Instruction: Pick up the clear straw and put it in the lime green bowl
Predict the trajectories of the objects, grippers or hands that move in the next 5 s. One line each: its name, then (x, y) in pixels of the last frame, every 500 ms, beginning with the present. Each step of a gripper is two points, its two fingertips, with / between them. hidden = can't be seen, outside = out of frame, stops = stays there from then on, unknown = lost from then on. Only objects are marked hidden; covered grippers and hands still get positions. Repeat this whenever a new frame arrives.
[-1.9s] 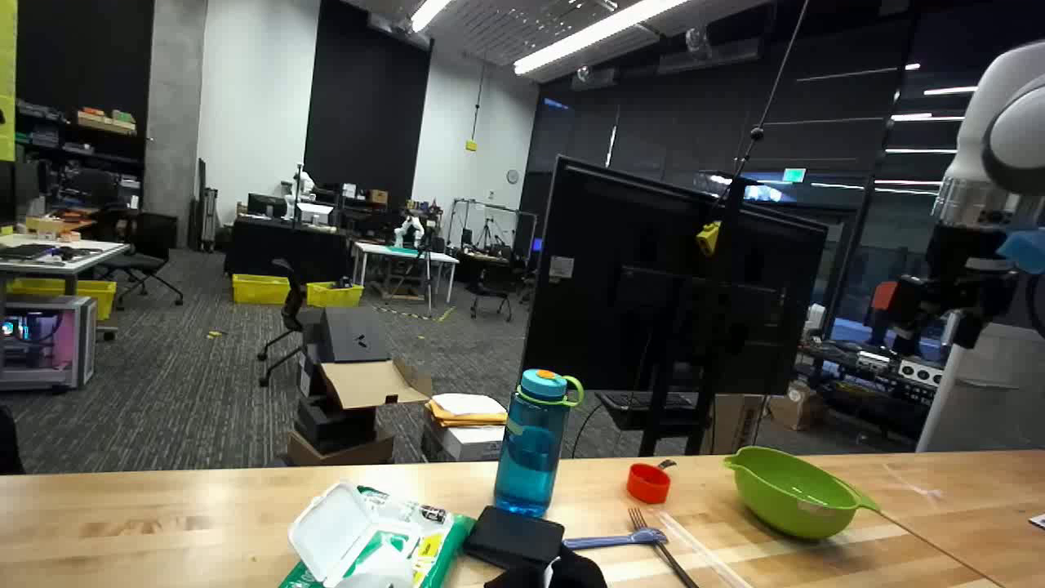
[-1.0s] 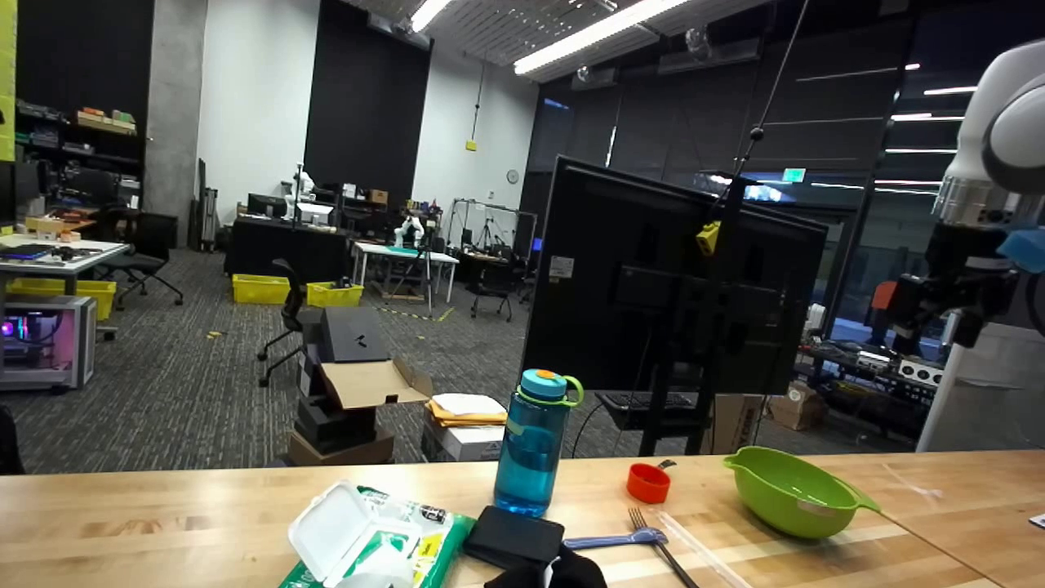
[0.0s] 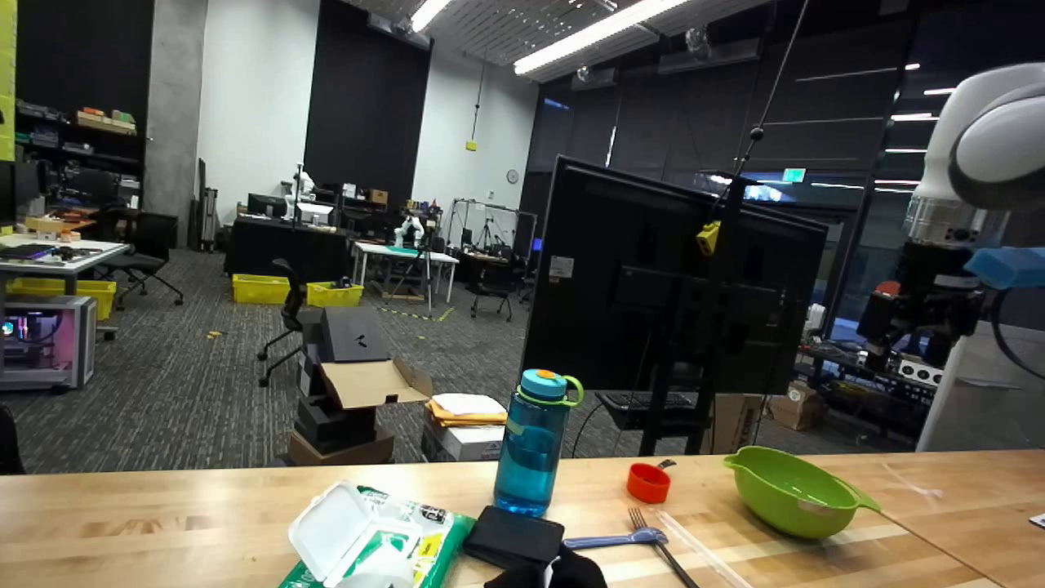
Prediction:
gripper: (928, 366)/(876, 371) (889, 388)/(838, 390) (851, 428)/(800, 425) (823, 468)/(773, 465) (803, 510)/(755, 509) (786, 539)/(739, 542) (780, 555)/(735, 562) (782, 551)/(737, 561) (782, 550)/(737, 560) (782, 550)/(738, 560) (781, 572)/(736, 584)

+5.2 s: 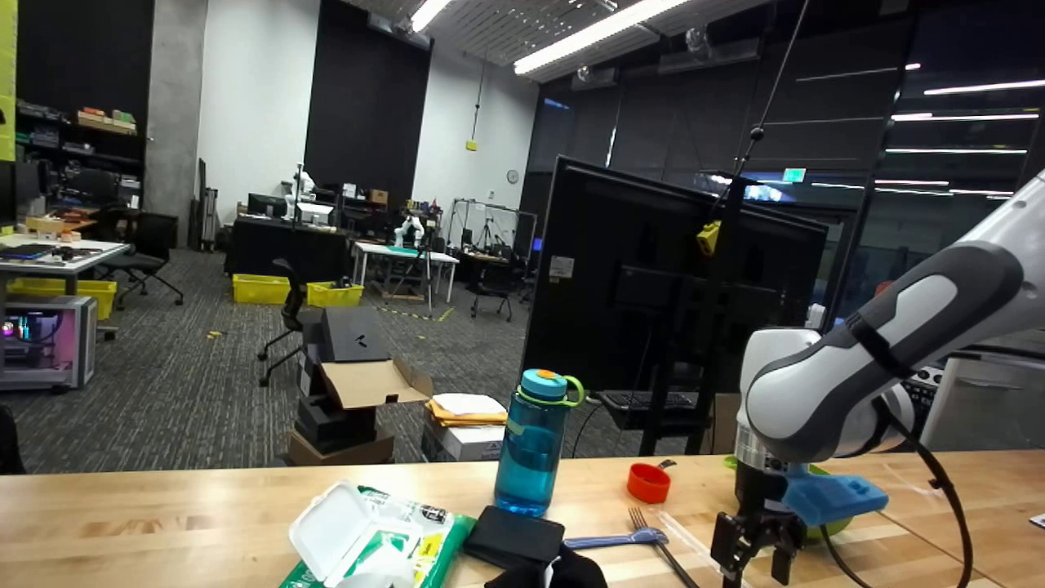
clear straw: (720, 562) (720, 562) (713, 563) (723, 563) (719, 555) (723, 539) (741, 519) (768, 506) (784, 484) (787, 463) (784, 438)
gripper: (776, 583)/outside (758, 586)/outside outside outside (746, 583)/(743, 585) (753, 562)/(750, 564) (765, 542)/(762, 543) (789, 526)/(786, 527) (811, 505)/(808, 507) (809, 481)/(805, 483) (807, 459)/(804, 460)

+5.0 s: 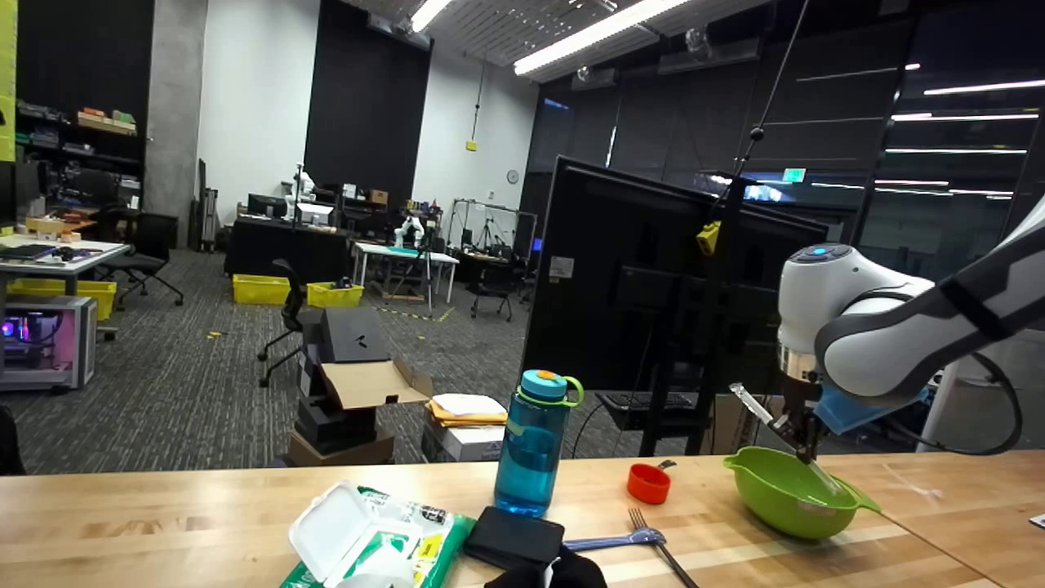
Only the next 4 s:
clear straw: (784, 438) (782, 436) (766, 436) (758, 447) (754, 456) stops
gripper: (807, 459)/(804, 460) (803, 456)/(800, 458) (782, 454)/(779, 456) (771, 477)/(768, 478) (777, 469)/(755, 479) (779, 447)/(739, 464) (795, 440)/(751, 458) (802, 471)/(753, 485) (837, 513)/(783, 527)

